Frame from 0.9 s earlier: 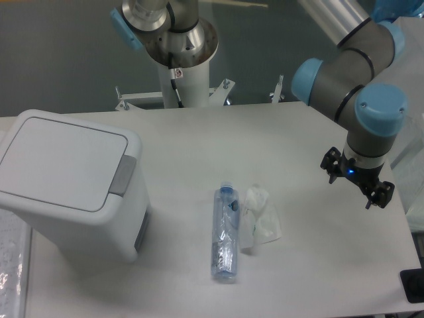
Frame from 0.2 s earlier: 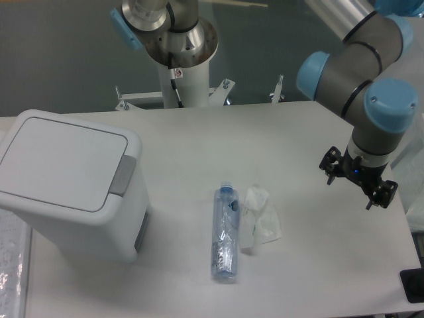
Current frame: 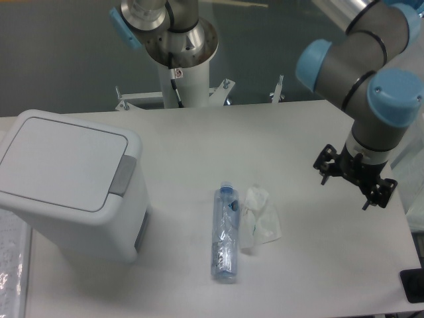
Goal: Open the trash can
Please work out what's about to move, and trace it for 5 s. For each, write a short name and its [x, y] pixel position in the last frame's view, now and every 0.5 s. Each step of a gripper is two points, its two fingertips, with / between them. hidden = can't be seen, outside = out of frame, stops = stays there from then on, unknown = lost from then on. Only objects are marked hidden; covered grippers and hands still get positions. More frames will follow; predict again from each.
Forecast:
gripper: [365, 204]/[328, 181] [321, 212]/[278, 190] [265, 203]/[215, 180] [208, 193]/[153, 170] [175, 195]/[123, 172] [194, 192]/[145, 173] [194, 195]/[146, 177] [177, 199]/[130, 180] stops

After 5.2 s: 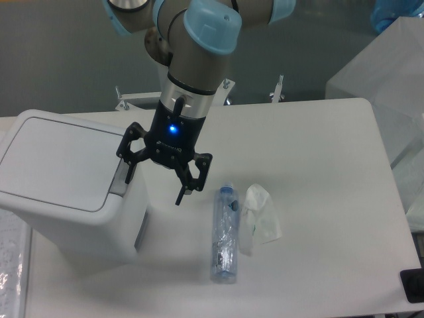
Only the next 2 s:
white trash can lid: [63, 164] [32, 143] [8, 126] stops
gripper: [176, 201]/[131, 181] [177, 201]/[132, 182] [192, 204]/[143, 185] [272, 210]/[225, 198] [317, 229]/[275, 214]

